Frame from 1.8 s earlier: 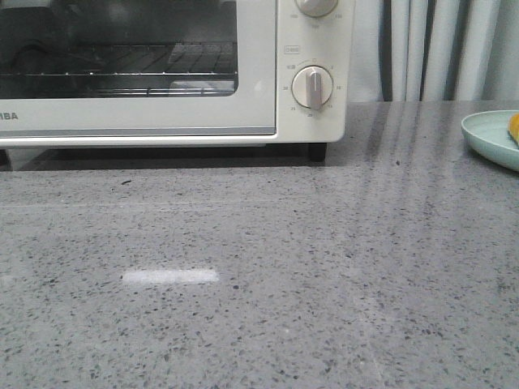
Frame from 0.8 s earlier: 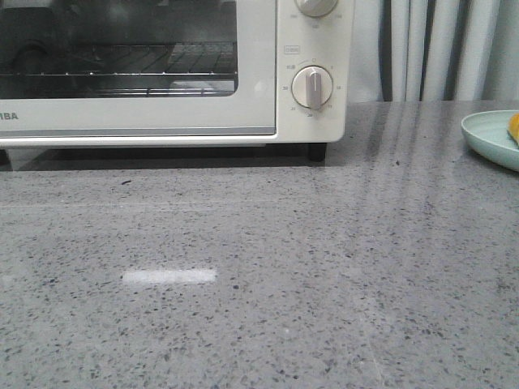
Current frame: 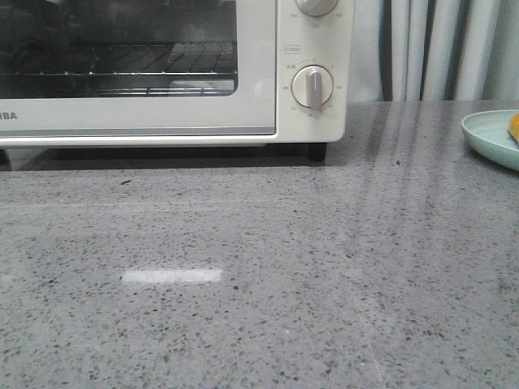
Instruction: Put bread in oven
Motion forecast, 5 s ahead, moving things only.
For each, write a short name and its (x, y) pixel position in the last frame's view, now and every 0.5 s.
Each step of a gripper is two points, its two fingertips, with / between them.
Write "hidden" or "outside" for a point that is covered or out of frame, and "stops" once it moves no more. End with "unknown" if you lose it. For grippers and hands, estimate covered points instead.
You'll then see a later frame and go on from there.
toaster oven door: (138, 67) (138, 67) (138, 67) (138, 67) (138, 67) (138, 68) (138, 68) (139, 69) (140, 111) (140, 171) (139, 183)

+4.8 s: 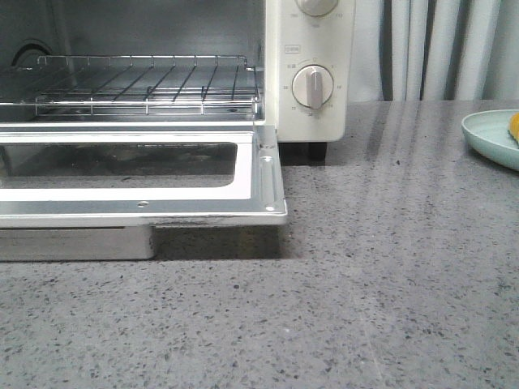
golden croissant: (514, 127) (514, 127) (450, 113) (289, 77) (129, 41) (69, 36) (83, 60) (87, 66) stops
black robot gripper: outside outside outside outside (66, 11)/(91, 6) (81, 31)/(103, 25) (79, 40)/(129, 30) outside outside outside outside

